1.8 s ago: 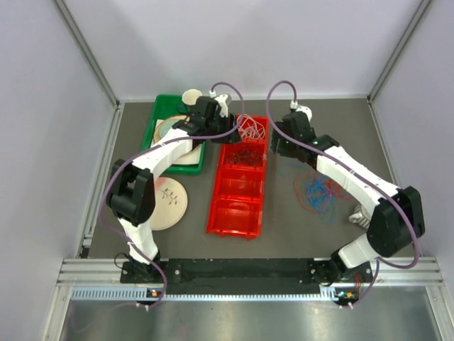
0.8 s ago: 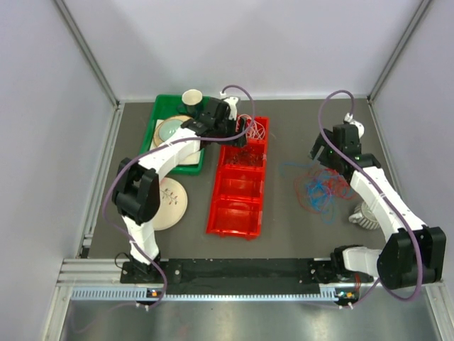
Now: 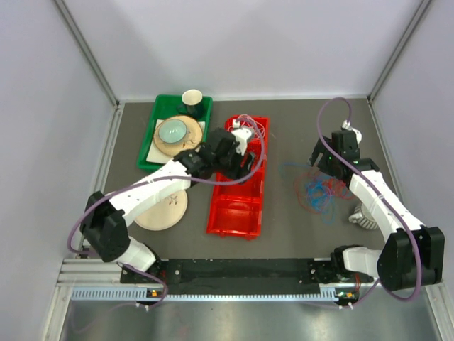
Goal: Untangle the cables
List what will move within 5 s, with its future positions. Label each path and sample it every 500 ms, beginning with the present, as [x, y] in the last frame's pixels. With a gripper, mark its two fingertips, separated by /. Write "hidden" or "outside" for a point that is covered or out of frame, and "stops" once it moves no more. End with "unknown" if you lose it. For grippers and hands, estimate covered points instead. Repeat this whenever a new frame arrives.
red compartment bin: [240, 178] [240, 178] [250, 174] [255, 172] stops
red cable: [332, 188] [332, 188] [332, 188] [334, 183] stops
thin orange-red cable: [322, 185] [322, 185] [322, 184] [330, 157] [372, 93] [356, 115] [340, 131] [317, 127] [285, 149] [263, 170] [259, 175]
robot's left gripper: [235, 167]/[250, 176] [253, 190]/[269, 196] [269, 172]/[284, 178] [274, 159]/[289, 166] [250, 146]/[266, 150] [249, 152]/[264, 156] [240, 145]/[255, 148] [222, 138]/[238, 138] [213, 132]/[230, 131] [213, 136]/[230, 136] [213, 138]/[230, 137]
robot's right gripper: [311, 161]/[330, 170] [310, 161]/[330, 170] [317, 163]/[336, 173] [329, 149]/[329, 149] [395, 48]/[395, 48] [342, 130]/[342, 130] [343, 109]/[343, 109] [322, 107]/[322, 107] [284, 136]/[284, 136] [265, 158]/[265, 158] [258, 176]/[258, 176]

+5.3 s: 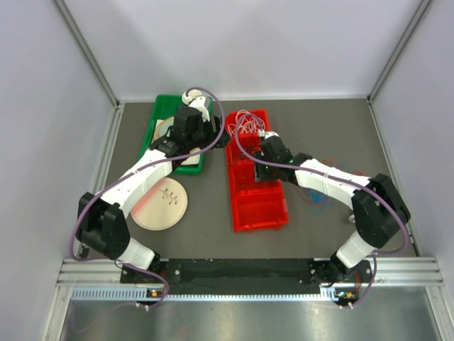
robot's left gripper: [213, 138]/[230, 138] [224, 150]/[238, 149] [216, 151]/[231, 148] [225, 155]/[237, 153] [228, 159]/[240, 158] [229, 160]/[241, 159] [228, 178]/[239, 176] [229, 171]/[241, 170] [227, 166]/[240, 165] stops
robot's right gripper: [255, 176]/[263, 175] [254, 164]/[271, 162] [247, 163]/[248, 163] [266, 176]/[266, 176] [269, 183]/[269, 183] [260, 161]/[260, 161] [267, 173]/[267, 173] [264, 165]/[271, 166] [298, 150]/[314, 155] [321, 167]/[333, 173] [328, 174]/[328, 174]

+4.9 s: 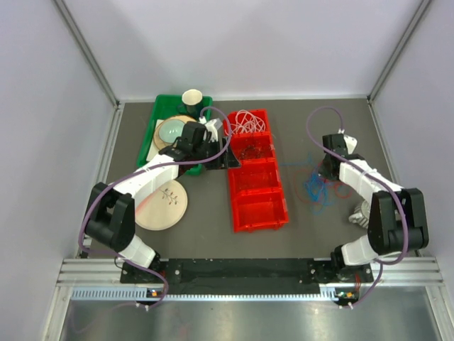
red cable: [333, 180] [336, 165] [340, 145] [332, 142] [326, 155] [326, 156] [327, 156] [322, 153] [313, 126] [307, 98] [306, 86]
blue cable: [319, 185] [317, 182] [312, 179] [309, 180] [303, 183] [302, 183] [302, 182] [302, 181] [300, 179] [298, 178] [296, 178]
robot's left gripper: [228, 167]/[240, 166] [228, 166]/[240, 165] [229, 166]/[241, 166] [255, 163]/[267, 166] [296, 147]/[307, 157] [314, 144]/[328, 155] [327, 144]/[328, 145] [321, 141]/[321, 141] [313, 107]/[313, 107] [319, 81]/[319, 81] [320, 66]/[320, 66]
robot's right gripper: [327, 175]/[327, 175] [354, 115]/[354, 115] [347, 123]/[347, 123] [359, 101]/[359, 101] [336, 119]/[336, 119] [333, 119]/[333, 119] [333, 119]/[333, 119] [326, 115]/[348, 127] [339, 139]/[358, 155] [316, 166]/[332, 179] [301, 175]/[316, 186]

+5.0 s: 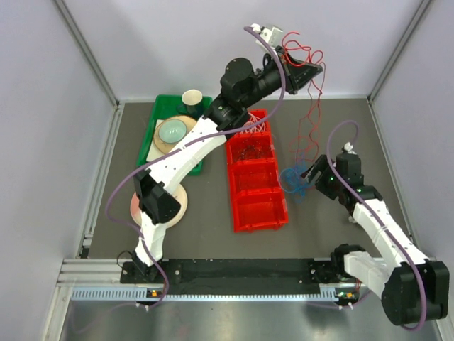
red cable: [306, 86] [304, 80] [303, 78] [303, 79] [303, 80] [306, 85] [313, 91] [310, 104] [283, 135] [266, 144] [262, 144]
blue cable: [296, 178] [296, 178] [296, 178] [296, 178] [296, 178] [295, 177] [305, 170] stops
robot's left gripper: [320, 67]/[320, 67] [319, 59]/[319, 59] [317, 61]/[317, 61] [317, 64]/[317, 64] [317, 65]/[317, 65] [316, 71]/[316, 71] [297, 81]/[297, 81] [291, 93]/[291, 93] [269, 137]/[269, 137] [259, 158]/[259, 158] [252, 149]/[252, 149]
robot's right gripper: [302, 175]/[317, 186] [298, 161]/[311, 170] [297, 143]/[310, 151] [296, 142]/[310, 148] [289, 147]/[306, 151] [304, 138]/[304, 138] [348, 103]/[348, 103] [341, 104]/[341, 104] [297, 124]/[297, 124] [270, 134]/[270, 134] [267, 128]/[267, 128]

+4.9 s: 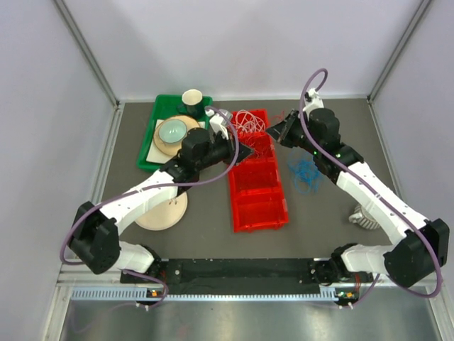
red cable: [262, 143] [261, 152] [258, 170] [256, 176] [254, 178] stops
robot's left gripper: [253, 150]/[253, 150] [253, 160]/[253, 160] [254, 179]/[254, 179] [252, 183]/[256, 183] [247, 170]/[259, 173] [230, 168]/[245, 169] [223, 197]/[235, 197] [230, 186]/[230, 186] [251, 173]/[251, 173] [253, 182]/[253, 182] [248, 182]/[259, 182]
robot's right gripper: [267, 130]/[267, 130] [268, 141]/[268, 141] [265, 159]/[265, 159] [265, 168]/[265, 168] [265, 174]/[265, 174] [265, 175]/[265, 175] [265, 175]/[265, 175] [264, 175]/[264, 175] [267, 176]/[267, 176] [271, 167]/[279, 169] [267, 159]/[280, 161]

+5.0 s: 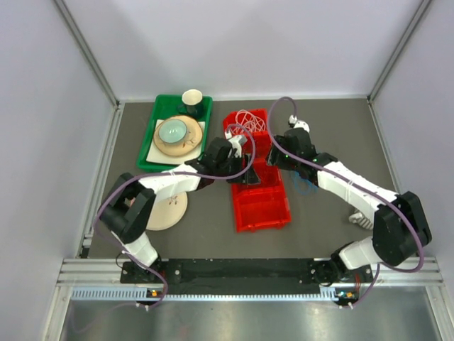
robot's left gripper: [249, 180]/[259, 181] [246, 167]/[259, 169] [237, 161]/[251, 163] [235, 161]/[248, 162] [230, 160]/[243, 160] [228, 161]/[241, 161] [227, 161]/[240, 161] [227, 164]/[240, 164] [230, 175]/[242, 175] [241, 208]/[252, 209] [250, 206]/[252, 206]
robot's right gripper: [267, 158]/[280, 160] [265, 161]/[274, 162] [268, 161]/[268, 161] [265, 165]/[275, 165] [263, 153]/[270, 153] [267, 155]/[267, 155] [271, 169]/[271, 169] [265, 179]/[265, 179] [261, 171]/[270, 170] [260, 164]/[279, 164] [263, 169]/[282, 169]

